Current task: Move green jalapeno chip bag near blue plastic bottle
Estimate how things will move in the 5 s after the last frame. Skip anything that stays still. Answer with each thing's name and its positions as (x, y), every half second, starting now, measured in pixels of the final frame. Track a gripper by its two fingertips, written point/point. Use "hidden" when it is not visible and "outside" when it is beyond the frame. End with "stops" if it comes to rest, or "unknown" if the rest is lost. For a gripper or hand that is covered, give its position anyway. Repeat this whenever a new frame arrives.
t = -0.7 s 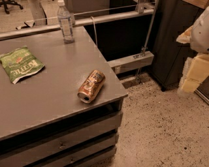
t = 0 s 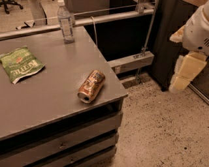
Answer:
green jalapeno chip bag: (21, 64) (21, 64) (21, 64) (21, 64) (21, 64) (21, 64) (21, 64) (21, 64) (21, 64) (19, 64) (16, 66)
robot gripper with yellow fingers: (173, 90)/(171, 39) (148, 81)/(150, 34) (124, 73)/(129, 30) (100, 70)/(107, 32) (76, 68)/(84, 35) (54, 67)/(64, 39) (39, 68)/(51, 44) (29, 71)/(43, 47) (24, 73)/(38, 51) (23, 74)/(34, 56) (26, 71)/(30, 63)

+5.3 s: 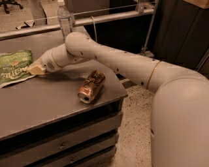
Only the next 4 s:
green jalapeno chip bag: (14, 68) (16, 68) (25, 66) (52, 57) (64, 53) (68, 53) (73, 52) (72, 53) (72, 53)
robot gripper with yellow fingers: (27, 70)/(28, 68) (29, 70)/(30, 68) (40, 67)/(41, 65) (65, 58)/(66, 56) (77, 54)/(78, 52) (81, 53)/(82, 51) (86, 52)/(87, 50) (85, 59)/(92, 43) (89, 61)/(100, 36)

